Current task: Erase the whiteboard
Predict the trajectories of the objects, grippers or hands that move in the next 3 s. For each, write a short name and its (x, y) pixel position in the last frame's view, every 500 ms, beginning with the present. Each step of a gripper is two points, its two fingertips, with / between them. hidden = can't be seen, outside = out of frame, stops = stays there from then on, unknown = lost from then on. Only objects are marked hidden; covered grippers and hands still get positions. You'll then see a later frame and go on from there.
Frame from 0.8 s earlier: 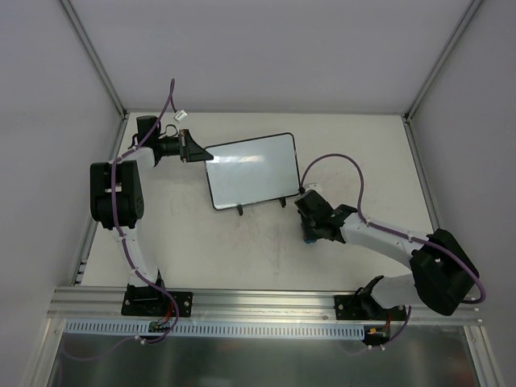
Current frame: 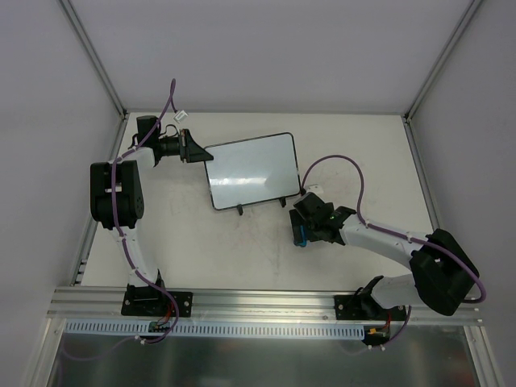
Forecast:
robot's left gripper: (214, 155)/(214, 156) (212, 153)/(216, 157) (208, 157)/(213, 159) (188, 168)/(198, 169) (168, 173)/(187, 173) (164, 197)/(186, 194) (166, 205)/(188, 204)
robot's right gripper: (299, 236)/(322, 231) (298, 236)/(322, 231) (297, 233)/(323, 228) (298, 228)/(325, 222) (309, 215)/(337, 210) (315, 216)/(342, 210) (321, 219)/(348, 215)

